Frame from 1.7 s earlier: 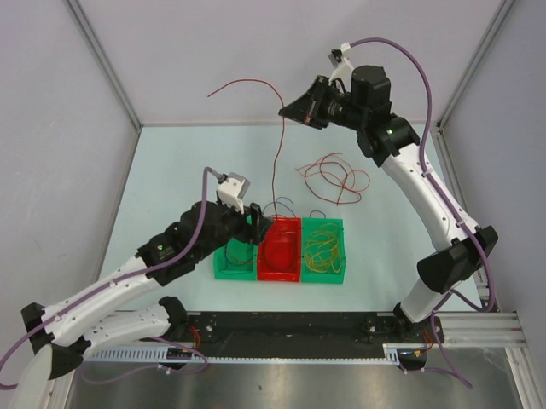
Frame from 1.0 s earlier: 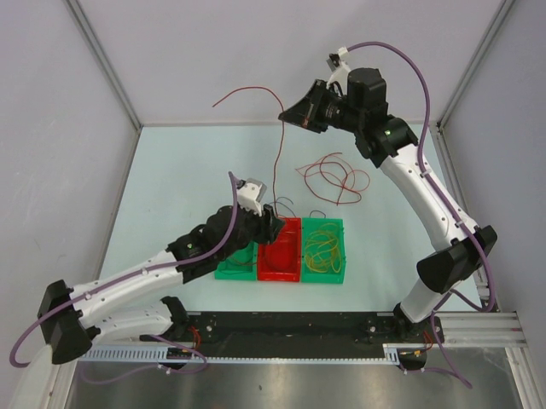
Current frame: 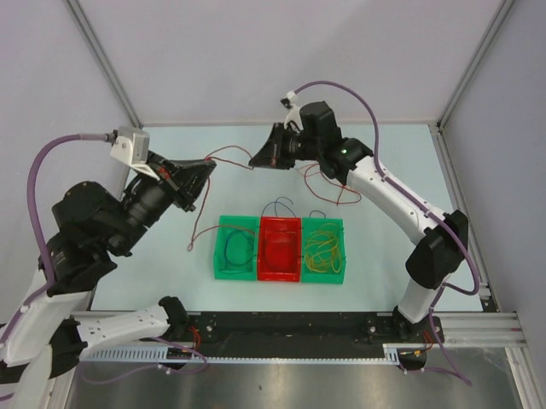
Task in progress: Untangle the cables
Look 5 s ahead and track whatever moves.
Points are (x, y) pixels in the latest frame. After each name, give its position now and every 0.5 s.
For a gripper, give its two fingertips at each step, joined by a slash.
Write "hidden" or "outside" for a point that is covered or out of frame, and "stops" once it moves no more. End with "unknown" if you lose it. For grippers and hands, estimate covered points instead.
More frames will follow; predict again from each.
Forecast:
long red cable: (220, 194) (228, 200) (225, 198) (216, 202) (216, 203) (214, 204) (214, 210) (222, 229) (228, 250) (231, 263) (228, 262)
robot's left gripper: (217, 160)/(217, 160) (234, 137)/(234, 137) (234, 136)/(234, 136) (234, 144)/(234, 144) (238, 151)/(238, 151) (232, 147)/(232, 147) (225, 145)/(225, 145) (234, 151)/(234, 151) (225, 115)/(225, 115) (224, 148)/(229, 148) (173, 212)/(195, 202)
robot's right gripper: (253, 162)/(253, 162) (237, 188)/(237, 188) (228, 200)/(228, 200) (223, 214)/(223, 214) (229, 220)/(229, 220) (217, 218)/(217, 218) (211, 217)/(211, 217) (232, 232)/(232, 232) (263, 251)/(263, 251) (275, 231)/(275, 231) (260, 234)/(260, 234)

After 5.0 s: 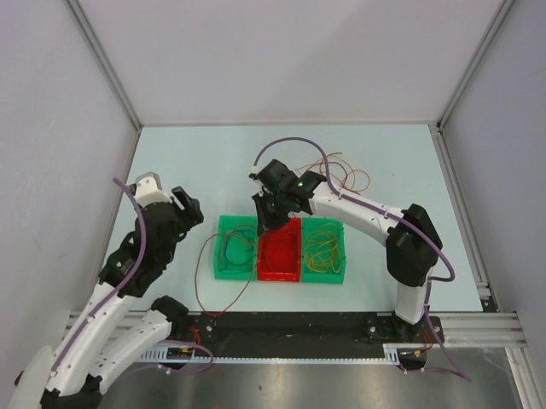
robot's left gripper: (174, 210)/(196, 201) (180, 246)/(194, 231) (187, 248)/(199, 236) (197, 245)/(203, 239) (198, 234)/(198, 233) (198, 235)/(199, 234) (188, 214)/(192, 212) stops
robot's right gripper: (260, 234)/(260, 234) (262, 235)/(262, 235) (258, 228)/(258, 228) (251, 227)/(251, 227) (249, 234)/(249, 234) (249, 231)/(257, 228) (240, 243)/(264, 230) (238, 245)/(261, 227) (242, 244)/(263, 224) (240, 245)/(257, 226) (251, 236)/(251, 235)

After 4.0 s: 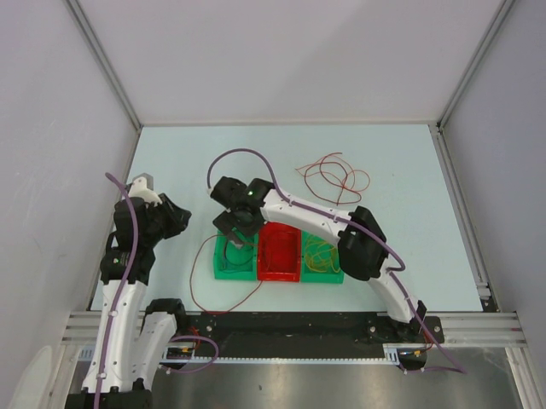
long red cable: (228, 268) (228, 268) (229, 267) (229, 266) (230, 265) (230, 262) (231, 260) (231, 257) (232, 255) (233, 252) (233, 250)
robot's left gripper: (184, 215)/(189, 213) (184, 215)/(189, 213) (184, 215)/(189, 213) (184, 214)/(188, 213) (184, 214)/(188, 213) (185, 214)/(189, 213) (191, 197)/(205, 195) (199, 173)/(214, 179) (205, 197)/(224, 205) (209, 214)/(227, 220) (225, 220)/(243, 226)
robot's right gripper: (242, 244)/(263, 224) (240, 245)/(257, 226) (251, 236)/(251, 235) (251, 237)/(253, 235) (253, 237)/(253, 237) (250, 227)/(250, 227) (256, 206)/(256, 206) (251, 208)/(251, 208) (244, 221)/(244, 221) (237, 214)/(237, 214) (239, 209)/(239, 209)

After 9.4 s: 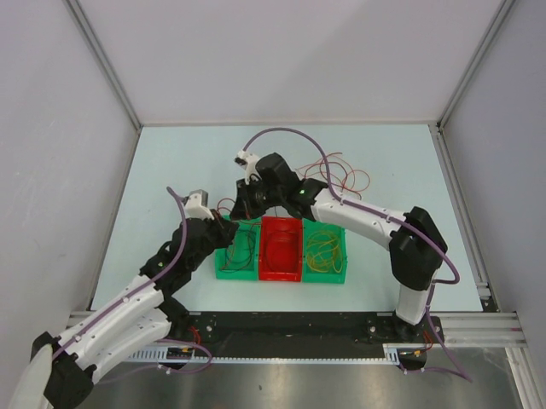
long red cable: (238, 228) (237, 231) (236, 234) (236, 238) (235, 241) (235, 242) (237, 241) (238, 241) stops
robot's left gripper: (236, 223)/(236, 223) (232, 233)/(241, 232) (218, 226)/(236, 222) (212, 226)/(228, 222) (219, 232)/(232, 229) (206, 232)/(219, 229) (210, 239)/(218, 237) (222, 236)/(222, 236) (238, 239)/(238, 239) stops
robot's right gripper: (231, 217)/(231, 217) (239, 227)/(239, 227) (245, 240)/(245, 240) (248, 234)/(248, 234) (256, 229)/(256, 229) (256, 229)/(256, 229) (256, 228)/(256, 228) (255, 229)/(255, 229) (244, 230)/(248, 228) (238, 229)/(252, 223) (261, 204)/(275, 201)

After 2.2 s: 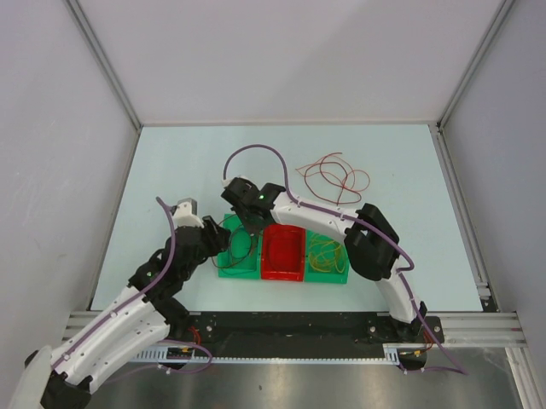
long red cable: (235, 242) (236, 241) (237, 241) (238, 240) (240, 240) (241, 239) (242, 239) (243, 238) stops
robot's left gripper: (215, 233)/(228, 230) (208, 235)/(217, 232) (215, 239)/(215, 239) (233, 236)/(233, 236) (240, 240)/(240, 240) stops
robot's right gripper: (256, 229)/(256, 229) (256, 229)/(256, 229) (256, 229)/(256, 229) (251, 228)/(251, 228) (238, 232)/(247, 227) (243, 215)/(258, 210) (266, 211)/(275, 210) (265, 215)/(272, 214) (270, 215)/(277, 214) (275, 213)/(283, 212) (275, 217)/(280, 216)

